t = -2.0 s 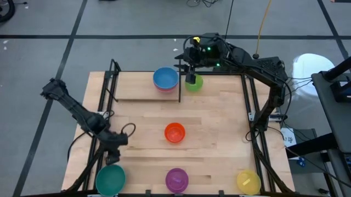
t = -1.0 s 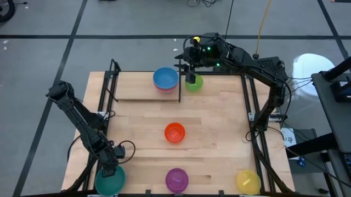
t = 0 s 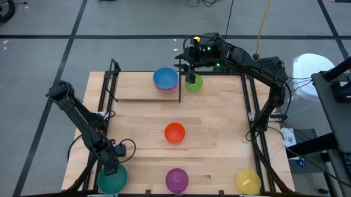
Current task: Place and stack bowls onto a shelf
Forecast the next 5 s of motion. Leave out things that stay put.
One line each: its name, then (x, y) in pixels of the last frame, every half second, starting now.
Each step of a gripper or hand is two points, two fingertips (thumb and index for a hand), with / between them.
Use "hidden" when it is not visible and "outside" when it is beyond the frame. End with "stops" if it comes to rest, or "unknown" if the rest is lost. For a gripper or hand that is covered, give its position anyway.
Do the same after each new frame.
teal bowl: (112, 179) (121, 163) (128, 133) (141, 100) (155, 77) (159, 75) (161, 77) stops
robot's left gripper: (116, 162)/(116, 166) (117, 156)/(117, 156) (119, 120)/(119, 121) (135, 88)/(135, 89) (149, 66)/(150, 66) (153, 64)/(153, 65) (156, 66)/(156, 66) stops
robot's right gripper: (174, 65)/(175, 58) (175, 64)/(176, 58) (188, 54)/(190, 47) (197, 53)/(199, 46) stops

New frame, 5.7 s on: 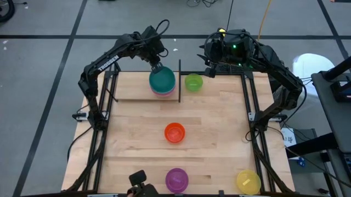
robot's left gripper: (158, 58)/(159, 61) (156, 66)/(157, 68) (157, 66)/(158, 68) (158, 61)/(159, 63) (155, 62)/(156, 64) (156, 62)/(156, 62) (158, 64)/(158, 64) (159, 64)/(159, 64) (159, 61)/(159, 61) (147, 66)/(147, 66) (133, 69)/(133, 69)
robot's right gripper: (198, 54)/(200, 48) (198, 54)/(200, 47) (198, 54)/(200, 47) (198, 54)/(200, 48) (198, 54)/(200, 48) (198, 54)/(200, 48) (198, 54)/(200, 48) (198, 54)/(200, 48) (198, 54)/(200, 48) (201, 57)/(203, 51) (200, 86)/(201, 81)

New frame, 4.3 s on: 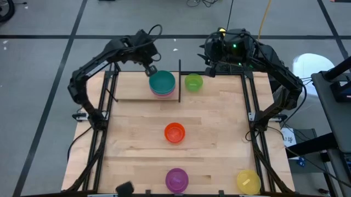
orange bowl: (175, 133) (175, 133) (175, 133) (175, 133) (175, 132) (176, 131) (177, 127) (177, 123) (176, 116) (175, 104) (174, 103)
robot's left gripper: (152, 61)/(152, 61) (138, 69)/(138, 69) (130, 69)/(130, 70) (126, 71)/(126, 71) (126, 71)/(126, 71) (126, 71)/(126, 71) (126, 71)/(126, 71) (126, 71)/(126, 71) (126, 71)/(126, 71) (129, 76)/(129, 76) (130, 78)/(131, 79)
robot's right gripper: (198, 54)/(200, 47) (203, 73)/(204, 67) (195, 107)/(194, 101) (186, 133)/(183, 128) (184, 135)/(182, 131) (185, 137)/(183, 133) (180, 134)/(180, 134) (179, 133)/(179, 133) (179, 124)/(179, 124) (176, 114)/(176, 114) (176, 113)/(176, 113)

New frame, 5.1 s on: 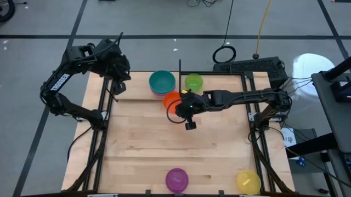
orange bowl: (174, 103) (174, 101) (174, 101) (176, 108) (179, 120) (178, 126) (179, 132) (179, 120) (178, 125) (178, 127) (178, 124)
robot's left gripper: (130, 78)/(131, 79) (136, 97)/(135, 99) (141, 99)/(141, 101) (153, 101)/(152, 104) (165, 108)/(162, 111) (166, 118)/(164, 120) (165, 126)/(162, 128) (156, 124)/(154, 127) (162, 121)/(159, 123) (165, 126)/(162, 128) (166, 130)/(163, 132)
robot's right gripper: (176, 112)/(176, 112) (176, 111)/(176, 111) (176, 111)/(176, 111) (180, 117)/(180, 117) (185, 128)/(185, 128) (186, 132)/(186, 132) (190, 141)/(190, 141) (185, 129)/(185, 129) (184, 130)/(184, 130) (190, 140)/(190, 140) (191, 140)/(191, 140)

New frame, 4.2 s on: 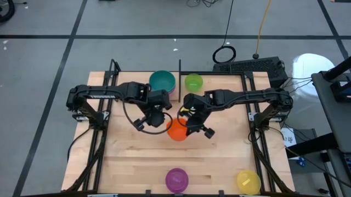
orange bowl: (178, 129) (178, 126) (178, 122) (178, 119) (178, 119) (177, 122) (176, 123) (173, 118) (167, 107) (144, 81) (134, 77)
robot's left gripper: (162, 123)/(159, 125) (165, 128)/(162, 130) (166, 132)/(162, 134) (166, 123)/(164, 125) (167, 119)/(165, 121) (167, 123)/(165, 125) (166, 125)/(166, 125) (166, 123)/(166, 123) (161, 117)/(161, 117) (146, 93)/(146, 93) (134, 83)/(134, 83)
robot's right gripper: (186, 135)/(186, 135) (191, 139)/(191, 139) (193, 142)/(193, 142) (184, 127)/(184, 127) (183, 127)/(183, 127) (181, 129)/(181, 129) (181, 129)/(181, 129) (178, 128)/(177, 126) (179, 126)/(177, 122) (190, 98)/(190, 94) (197, 84)/(197, 80)

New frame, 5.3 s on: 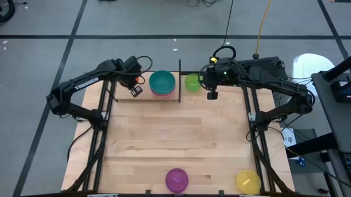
light green bowl: (194, 83) (194, 83) (194, 83) (194, 83) (194, 83) (194, 83) (193, 82) (193, 80) (193, 79) (195, 80) (202, 71)
hand on the right: outside outside outside outside outside outside outside (220, 196)/(218, 192) (220, 195)/(217, 188) (218, 194)/(212, 187) outside
robot's left gripper: (135, 85)/(135, 85) (134, 85)/(134, 85) (137, 83)/(138, 84) (143, 89)/(144, 90) (143, 112)/(143, 114) (142, 118)/(142, 119) stops
robot's right gripper: (198, 80)/(198, 75) (199, 78)/(199, 74) (199, 78)/(199, 74) (199, 78)/(199, 73) (203, 85)/(204, 81) (199, 88)/(199, 85) (199, 92)/(198, 89) (196, 88)/(196, 85) (196, 85)/(196, 82) (195, 89)/(195, 87) (200, 80)/(200, 80)

